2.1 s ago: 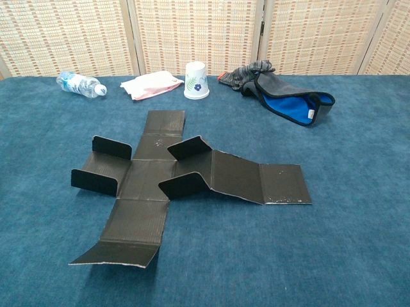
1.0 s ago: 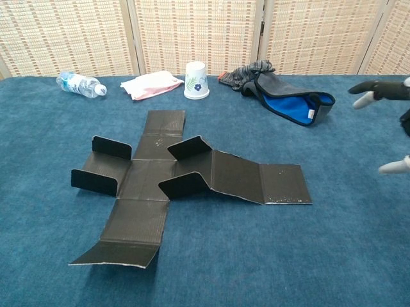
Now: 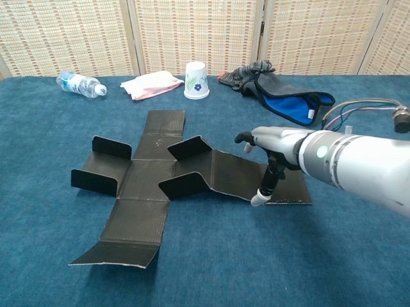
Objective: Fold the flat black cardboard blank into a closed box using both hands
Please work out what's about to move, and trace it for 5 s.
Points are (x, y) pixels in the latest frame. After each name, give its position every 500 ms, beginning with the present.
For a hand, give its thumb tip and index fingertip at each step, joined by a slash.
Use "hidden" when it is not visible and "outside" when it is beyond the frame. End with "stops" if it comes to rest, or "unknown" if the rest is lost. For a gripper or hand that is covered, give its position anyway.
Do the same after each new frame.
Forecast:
black cardboard box blank: (174, 184) (174, 184) (173, 184) (167, 185) (156, 185) (157, 185) (160, 185) (162, 184) (168, 180) (171, 176) (167, 173)
left robot hand: outside outside outside outside (1, 168)/(29, 96) (36, 180)/(71, 118) (55, 186)/(91, 127) (73, 189)/(105, 123) (92, 183)/(115, 117) (109, 175)/(121, 115) (115, 190)/(131, 131)
right robot hand: (252, 204)/(236, 141) (242, 206)/(227, 146) (233, 205)/(220, 149) (225, 201)/(211, 150) (216, 193)/(197, 143) (217, 191)/(198, 141) (219, 191)/(200, 141) (215, 187)/(196, 135) (215, 181)/(191, 130) (218, 169)/(181, 122) (211, 152)/(158, 116)

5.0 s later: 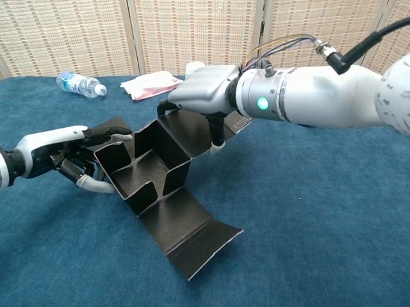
black cardboard box blank: (168, 173) (162, 164) (165, 160) (166, 156) (165, 153) (163, 153) (163, 155) (163, 157) (156, 159) (138, 165) (114, 142)
left robot hand: (115, 190)/(131, 131) (118, 188)/(133, 130) (123, 178)/(133, 124) (130, 170)/(138, 120) (134, 170)/(142, 123) (136, 171)/(143, 126) (136, 172)/(144, 130) (138, 172)/(144, 133) (130, 169)/(138, 134) (111, 169)/(119, 135) (83, 142)/(91, 120)
right robot hand: (211, 153)/(160, 116) (201, 144)/(143, 113) (207, 138)/(151, 114) (211, 129)/(152, 111) (206, 122)/(144, 108) (201, 120)/(140, 108) (200, 119)/(140, 105) (200, 120)/(141, 101) (198, 119)/(132, 86) (200, 109)/(149, 52) (250, 121)/(207, 46)

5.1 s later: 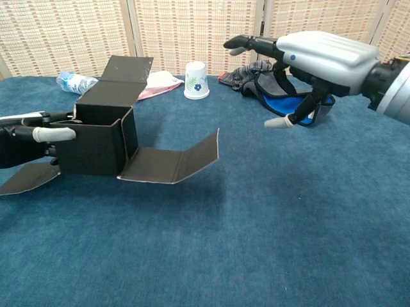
black cardboard box blank: (107, 136) (102, 120) (117, 120) (125, 129) (133, 146) (140, 161) (142, 165) (144, 166) stops
left robot hand: (75, 134)/(83, 116) (70, 114)/(79, 101) (85, 111)/(91, 99) (99, 124)/(104, 104) (111, 148)/(118, 117) (120, 170)/(128, 131) (122, 180)/(130, 138) stops
right robot hand: (265, 124)/(224, 45) (245, 148)/(217, 63) (212, 149)/(186, 60) (197, 149)/(160, 56) (190, 159)/(142, 75) (182, 171)/(131, 97) (177, 175)/(131, 113) (176, 181)/(133, 140) (176, 185)/(146, 162) (175, 186)/(152, 169) (172, 186)/(144, 167)

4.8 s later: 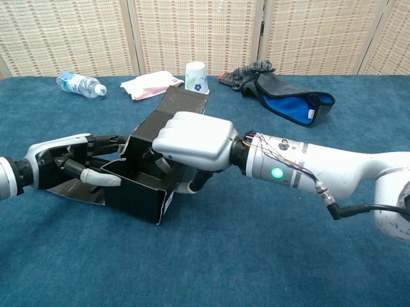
black cardboard box blank: (146, 166) (146, 164) (147, 164) (156, 163) (160, 154) (158, 162) (157, 163) (157, 163) (155, 162) (151, 161) (142, 152)
left robot hand: (120, 181)/(129, 139) (121, 180)/(130, 139) (122, 182)/(131, 140) (122, 182)/(139, 144) (126, 182)/(142, 145) (117, 176)/(134, 139) (98, 163)/(115, 123) (84, 146)/(101, 105) (77, 140)/(95, 97) (67, 134)/(85, 93) (63, 132)/(81, 91)
right robot hand: (172, 187)/(146, 168) (172, 184)/(141, 165) (174, 184)/(143, 166) (181, 189)/(153, 172) (184, 177)/(145, 155) (193, 170)/(144, 138) (216, 179)/(179, 120) (229, 213)/(221, 140) (195, 215)/(202, 151) (176, 203)/(186, 145) (178, 180)/(179, 124)

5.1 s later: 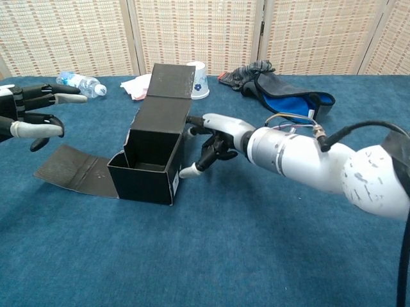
black cardboard box blank: (140, 150) (140, 152) (140, 152) (140, 152) (137, 151) (157, 121) (192, 92) (174, 109) (162, 112) (161, 114) (163, 116)
left robot hand: (63, 131)/(80, 91) (65, 133)/(83, 93) (63, 133)/(82, 93) (58, 131)/(78, 91) (50, 124)/(70, 85) (30, 107)/(46, 67) (9, 104)/(0, 64) (58, 109)/(42, 47) (80, 102)/(65, 42) (96, 95)/(88, 46) (113, 91)/(116, 56)
right robot hand: (180, 175)/(178, 119) (190, 169)/(195, 119) (183, 196)/(195, 141) (169, 191)/(180, 136) (162, 190)/(173, 136) (177, 157)/(190, 109) (218, 123)/(229, 93) (206, 139)/(217, 119) (193, 148)/(203, 121) (188, 154)/(198, 122) (185, 158)/(196, 123)

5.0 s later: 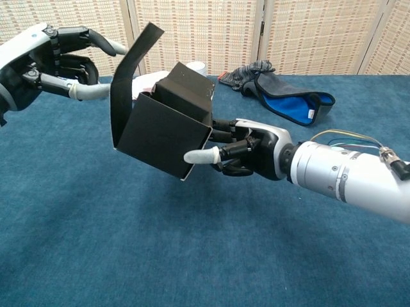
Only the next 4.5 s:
black cardboard box blank: (163, 116) (164, 119) (165, 121) (164, 126) (163, 133) (163, 141) (162, 138) (164, 136) (161, 138) (161, 138)
left robot hand: (113, 90)/(115, 55) (119, 108)/(133, 70) (121, 123)/(151, 77) (123, 136)/(162, 95) (126, 154)/(164, 118) (129, 170)/(162, 133) (128, 171)/(159, 136) (127, 153)/(156, 127) (121, 151)/(143, 128) (119, 153)/(141, 135)
right robot hand: (184, 157)/(196, 123) (186, 157)/(195, 120) (188, 157)/(196, 118) (188, 159)/(195, 118) (186, 163)/(194, 120) stops

